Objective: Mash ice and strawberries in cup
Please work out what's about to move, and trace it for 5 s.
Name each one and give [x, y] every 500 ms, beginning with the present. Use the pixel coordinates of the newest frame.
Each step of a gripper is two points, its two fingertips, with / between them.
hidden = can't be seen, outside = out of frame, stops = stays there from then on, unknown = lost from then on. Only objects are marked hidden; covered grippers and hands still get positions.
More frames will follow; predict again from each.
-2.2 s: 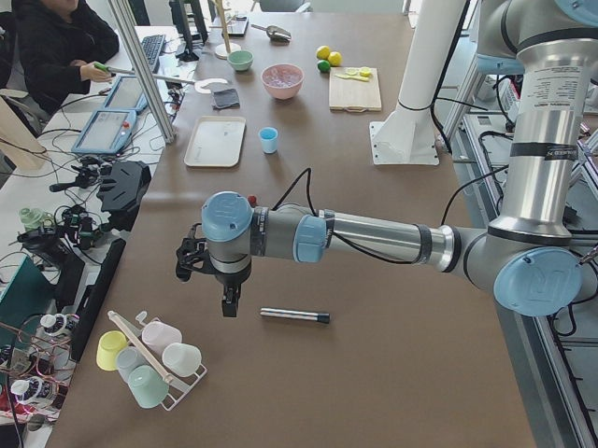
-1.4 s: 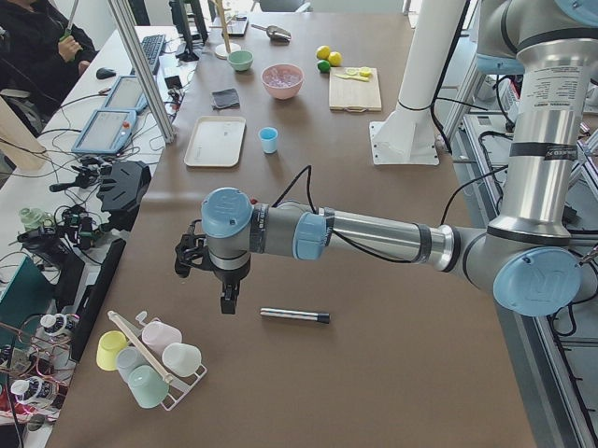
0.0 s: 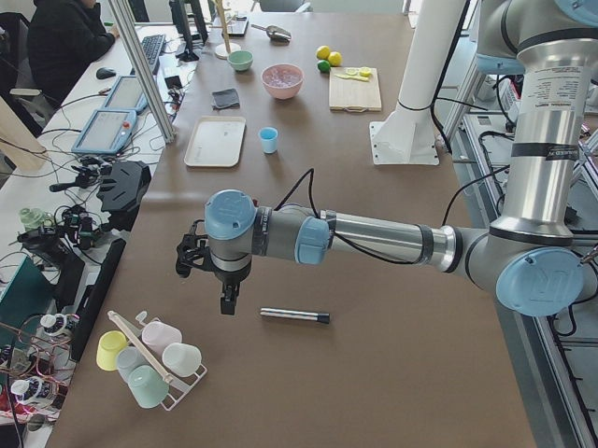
robot's right gripper: outside [275, 5]/outside [273, 31]/[270, 23] [277, 64]/[274, 55] [277, 75]/[274, 66] [274, 81]/[272, 73] [275, 82]/[272, 74] [279, 83]/[276, 74] [280, 84]/[277, 76] stops

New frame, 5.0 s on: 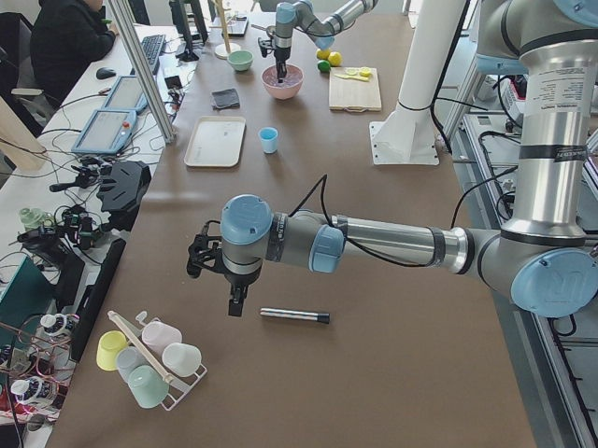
robot's right gripper: [278, 83]/[278, 80] [277, 81]/[276, 80] [275, 80]/[274, 77] [277, 84]/[276, 76] [280, 86]/[278, 79] [280, 86]/[279, 81] [278, 84]/[278, 81] [275, 79]/[274, 76] [268, 95]/[267, 92] [264, 122]/[264, 119] [265, 128]/[264, 125]

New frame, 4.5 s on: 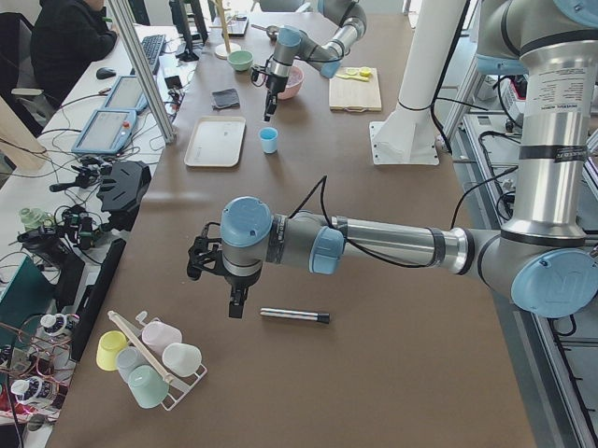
robot's right gripper: [264, 121]/[264, 118] [265, 128]/[264, 125] [268, 126]/[266, 118] [271, 94]/[269, 84] [276, 73]/[273, 62] [282, 76]/[278, 64] [285, 80]/[282, 70] [286, 81]/[283, 72] [285, 80]/[284, 75] [282, 78]/[281, 74] [275, 79]/[274, 76]

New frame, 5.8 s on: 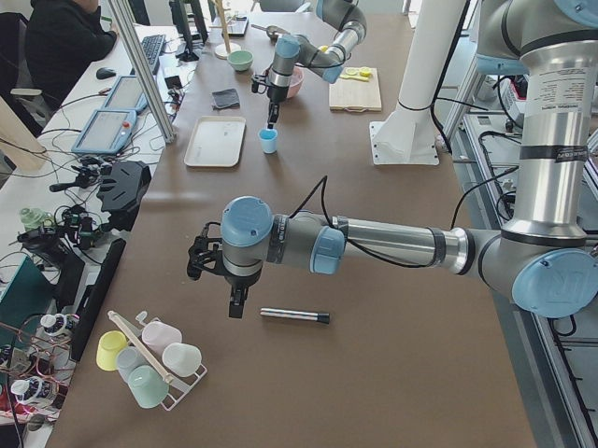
robot's right gripper: [268, 129]/[268, 125] [269, 131]/[269, 126] [274, 106]/[272, 94] [272, 79]/[271, 66] [273, 76]/[273, 62] [275, 82]/[274, 69] [273, 82]/[273, 72] [273, 81]/[272, 71] [272, 81]/[272, 73] [272, 80]/[272, 75] [271, 76]/[271, 72]

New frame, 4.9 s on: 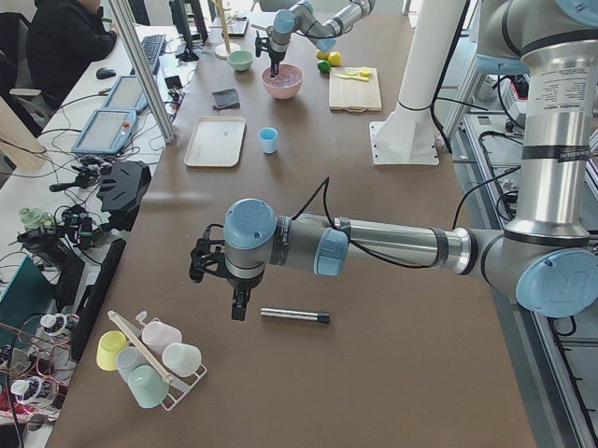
robot's left gripper: [240, 312]/[246, 277] [240, 312]/[246, 277] [239, 313]/[246, 277] [238, 312]/[244, 277] [237, 312]/[243, 276] [231, 304]/[239, 269] [212, 270]/[224, 239] [196, 230]/[207, 203] [206, 190]/[214, 168] [234, 167]/[240, 148] [240, 180]/[247, 161]
robot's right gripper: [271, 77]/[271, 73] [269, 74]/[269, 71] [262, 100]/[261, 97] [262, 124]/[262, 121] [268, 130]/[267, 127] [264, 123]/[263, 113] [261, 88]/[261, 79] [256, 46]/[253, 37] [264, 19]/[260, 10] [283, 3]/outside [289, 4]/outside

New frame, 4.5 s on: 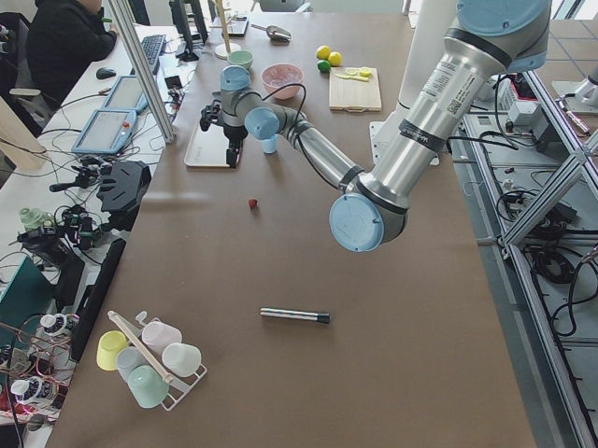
red strawberry: [252, 203] [252, 203] [252, 203] [252, 203] [252, 203] [252, 203] [251, 201] [248, 198] [244, 166] [254, 139] [268, 123]
robot's left gripper: [233, 168]/[239, 148] [240, 179]/[246, 160] [245, 200]/[252, 180] [243, 200]/[250, 182] [242, 208]/[249, 190] [248, 208]/[255, 192] [251, 205]/[254, 198] [246, 201]/[249, 195] [232, 170]/[234, 163] [257, 138]/[258, 132] [267, 125]/[267, 119]
robot's right gripper: [282, 3]/outside [289, 4]/outside stops

